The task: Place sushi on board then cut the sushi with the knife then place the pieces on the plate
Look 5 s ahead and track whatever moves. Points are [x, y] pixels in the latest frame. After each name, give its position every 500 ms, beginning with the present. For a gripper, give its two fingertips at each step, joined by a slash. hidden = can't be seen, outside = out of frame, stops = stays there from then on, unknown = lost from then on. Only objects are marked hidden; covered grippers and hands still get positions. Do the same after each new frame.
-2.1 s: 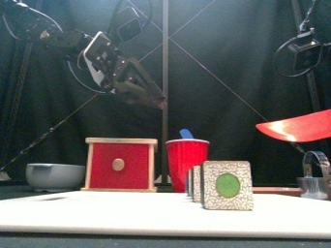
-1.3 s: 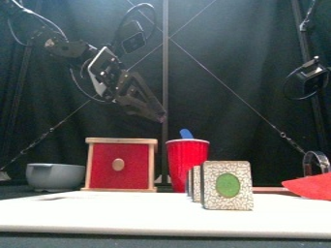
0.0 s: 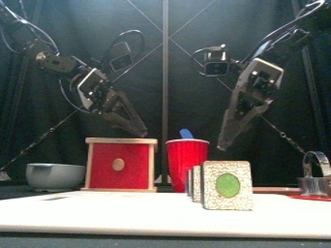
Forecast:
sushi piece with red centre: [202, 183] [202, 183] [202, 183] [218, 168] [231, 157] hidden hidden hidden hidden hidden hidden
robot's left gripper: [134, 122]/[131, 117] [130, 126]/[127, 121] [127, 130]/[123, 126] [126, 131]/[122, 127] [125, 136]/[121, 132] [125, 136]/[121, 132] [125, 136]/[121, 132] [125, 136]/[121, 132] [124, 136]/[121, 132] [124, 140]/[120, 137] [124, 140]/[120, 137]
robot's right gripper: [227, 128]/[223, 138] [203, 152]/[201, 157] [196, 172]/[196, 174] [217, 146]/[218, 150] [227, 159]/[233, 161] [232, 175]/[240, 176] [222, 136]/[225, 143] [212, 139]/[211, 148] [211, 150]/[209, 159] [206, 163]/[207, 168] [241, 140]/[244, 145]

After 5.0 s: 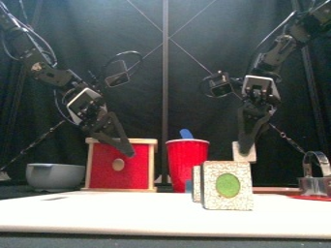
sushi piece with green centre: [244, 152] [254, 161] [262, 174] [267, 183] stops
sushi piece with red centre: [210, 184] [210, 184] [210, 184] [210, 184] [210, 184] [210, 184] [211, 183] [217, 175] [241, 150] [255, 163] [266, 178]
robot's right gripper: [241, 140]/[244, 145] [260, 150]/[266, 153] [258, 166]/[265, 169] [245, 155]/[254, 160] [231, 132]/[227, 143] [211, 127]/[207, 145] [207, 150]/[202, 164] [213, 161]/[211, 168] [235, 138]/[237, 145] [248, 156]/[255, 159] [256, 176]/[266, 176]

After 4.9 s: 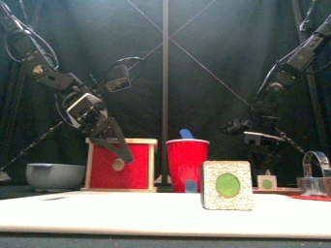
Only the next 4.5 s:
sushi piece with green centre: [227, 185] [227, 185] [227, 185] [227, 185] [227, 185] [231, 183] [257, 147] [270, 161] [283, 175] [291, 184]
robot's right gripper: [256, 174]/[264, 174] [250, 166]/[260, 166] [230, 130]/[228, 138] [233, 118]/[222, 139] [226, 135]/[215, 157] [225, 161]/[218, 169] [252, 138]/[252, 144] [279, 157]/[286, 158] [282, 172]/[293, 172] [269, 141]/[281, 146]

